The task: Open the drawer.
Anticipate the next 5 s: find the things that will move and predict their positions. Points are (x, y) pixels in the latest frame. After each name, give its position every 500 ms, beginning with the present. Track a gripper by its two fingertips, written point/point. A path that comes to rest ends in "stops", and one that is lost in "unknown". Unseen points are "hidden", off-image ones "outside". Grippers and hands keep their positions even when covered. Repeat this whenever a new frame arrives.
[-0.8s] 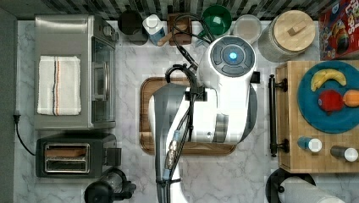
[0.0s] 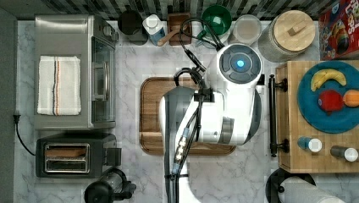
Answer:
gripper: (224, 100)/(204, 80) (235, 111)/(208, 103) (252, 106)/(225, 103) (275, 102)/(248, 102) (294, 104)/(266, 104) (295, 115)/(269, 113) (282, 120)/(257, 120) (281, 113)/(256, 113) (282, 115)/(258, 114) (280, 114)/(256, 113) (278, 116)/(255, 113)

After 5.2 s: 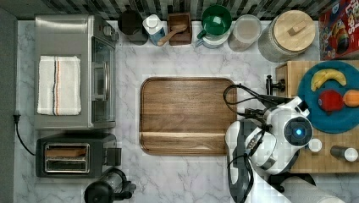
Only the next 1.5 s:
wooden drawer with black handle: (310, 117) (300, 117) (276, 117) (261, 117)
gripper: (278, 115)/(255, 111) (266, 111)/(243, 108) (240, 110)/(218, 107) (223, 110)/(200, 108)

